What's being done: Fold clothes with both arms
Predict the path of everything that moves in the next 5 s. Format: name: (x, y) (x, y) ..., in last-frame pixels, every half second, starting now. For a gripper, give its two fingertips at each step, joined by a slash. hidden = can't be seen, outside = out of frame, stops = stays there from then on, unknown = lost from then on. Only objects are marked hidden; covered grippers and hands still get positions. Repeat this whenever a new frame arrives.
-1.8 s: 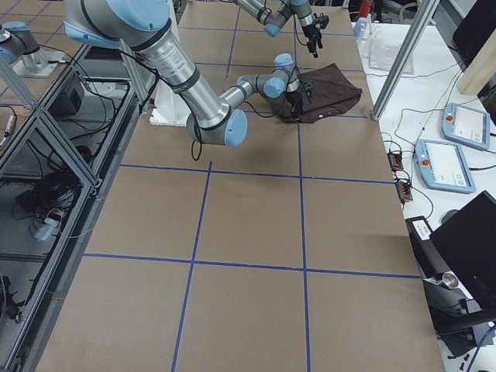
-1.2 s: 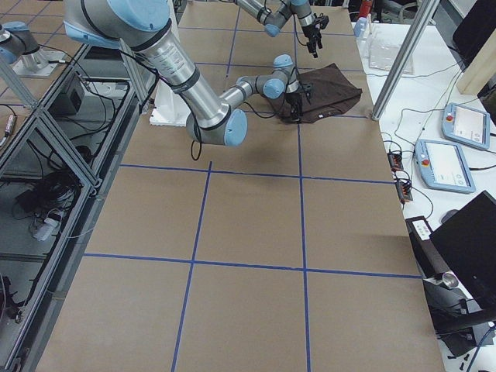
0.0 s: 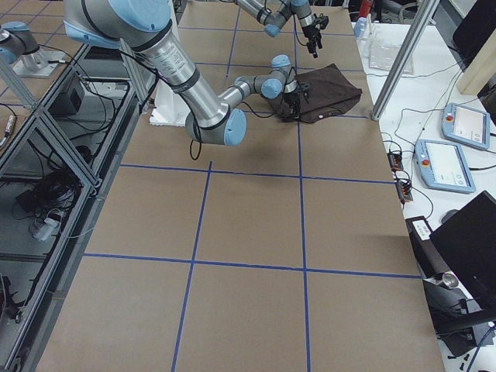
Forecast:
dark brown garment: (315, 95) (311, 100) (306, 106) (282, 119) (277, 121) stops
robot's right gripper: (299, 119)/(298, 121) (298, 119)/(298, 119) (276, 125)/(276, 125) (246, 130)/(246, 130) (242, 134)/(242, 135) (237, 121)/(237, 129) (224, 118)/(226, 129) (225, 123)/(226, 127) (227, 124)/(228, 126) (230, 125)/(230, 125) (228, 130)/(228, 130)

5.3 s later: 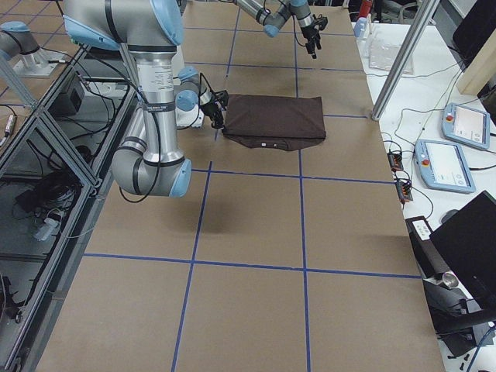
robot's left gripper: (319, 51)/(314, 59) (319, 51)/(314, 60) (319, 51)/(314, 60) (319, 51)/(314, 59) (319, 51)/(314, 59) (319, 51)/(314, 59) (319, 51)/(314, 59) (319, 51)/(314, 59) (318, 51)/(314, 59) (300, 58)/(297, 63) (258, 75)/(256, 78)
robot's right gripper: (224, 132)/(224, 132) (222, 132)/(222, 133) (225, 120)/(224, 130) (227, 123)/(228, 134) (226, 127)/(228, 137) (226, 129)/(229, 138) (230, 134)/(232, 142) (232, 141)/(235, 149) (246, 134)/(248, 143) (253, 118)/(253, 132) (250, 111)/(245, 127)

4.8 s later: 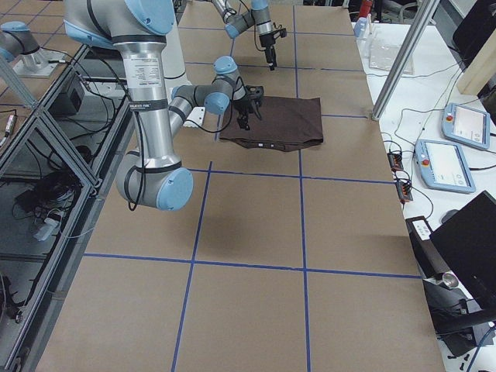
robot's left gripper: (275, 68)/(272, 71) (240, 84)/(240, 87) (229, 92)/(230, 94) (228, 94)/(229, 95) (227, 96)/(228, 98) (227, 97)/(228, 99) (228, 97)/(229, 98) stops
robot's right gripper: (251, 114)/(248, 129) (249, 109)/(243, 125) (250, 109)/(243, 125) (250, 109)/(243, 125) (249, 109)/(243, 126) (249, 109)/(243, 126) (249, 109)/(242, 125) (248, 111)/(241, 127) (240, 115)/(231, 128) (228, 122)/(220, 130) (226, 127)/(217, 134)

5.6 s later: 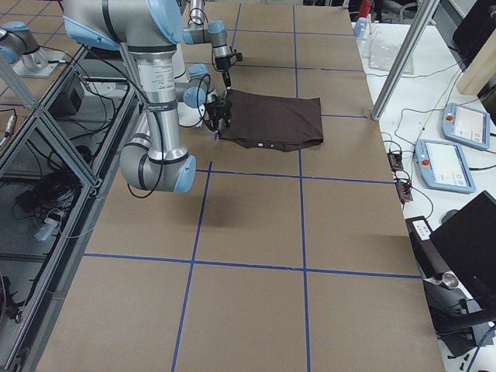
dark brown garment: (272, 121) (272, 121) (272, 121) (272, 121) (273, 120) (273, 120) (262, 115) (250, 111) (249, 111) (253, 112) (255, 113)
robot's left gripper: (229, 94)/(229, 94) (229, 94)/(229, 94) (229, 94)/(229, 94) (229, 94)/(229, 94) (229, 94)/(229, 94) (228, 90)/(228, 91) (221, 62)/(221, 62) (219, 60)/(219, 60) (237, 65)/(237, 65) (253, 71)/(253, 72) (265, 82)/(265, 82)
robot's right gripper: (228, 128)/(220, 135) (229, 130)/(220, 137) (229, 130)/(221, 136) (231, 128)/(223, 135) (231, 128)/(227, 131) (230, 125)/(229, 126) (219, 99)/(218, 100) (215, 96)/(214, 97) (237, 100)/(237, 100) (255, 111)/(255, 111) (265, 117)/(264, 118)

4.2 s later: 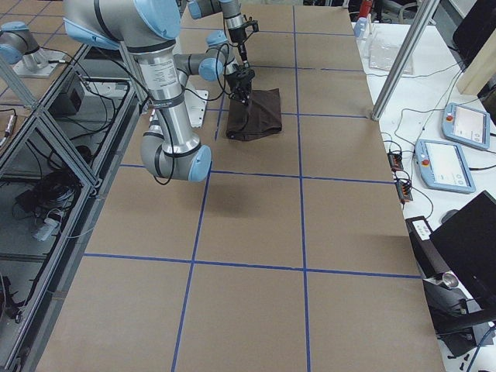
robot's left gripper: (246, 68)/(246, 68) (261, 77)/(261, 77) (266, 86)/(266, 86) (267, 88)/(267, 88) (267, 88)/(267, 88) (267, 87)/(267, 88) (271, 78)/(271, 84) stops
robot's right gripper: (247, 104)/(246, 105) (261, 115)/(260, 116) (267, 118)/(266, 119) (269, 120)/(268, 120) (270, 122)/(269, 123) (271, 121)/(269, 123) (269, 107)/(262, 118) (260, 109)/(256, 120) (272, 119)/(269, 130) (285, 137)/(286, 146) (293, 134)/(295, 146)

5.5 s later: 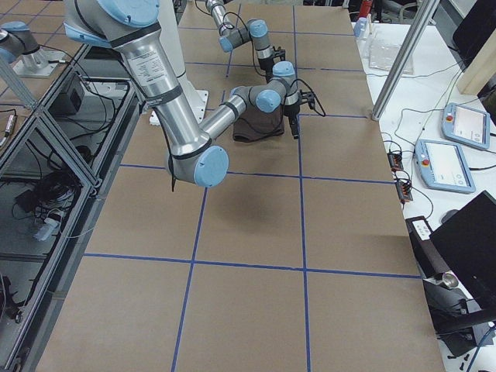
robot's left gripper: (272, 84)/(272, 92) (271, 85)/(270, 94) (268, 87)/(267, 96) (270, 87)/(269, 96) (278, 86)/(278, 95) (286, 82)/(287, 91) (289, 79)/(289, 87) (285, 66)/(283, 74) (284, 36)/(278, 45) (283, 11)/(279, 19) outside/(266, 4)
robot's right gripper: (294, 125)/(296, 138) (294, 125)/(296, 138) (294, 125)/(296, 138) (294, 125)/(296, 138) (294, 125)/(296, 138) (294, 125)/(296, 138) (294, 125)/(296, 138) (294, 136)/(297, 150) (287, 182)/(293, 200) (263, 223)/(266, 245) (244, 233)/(244, 259)

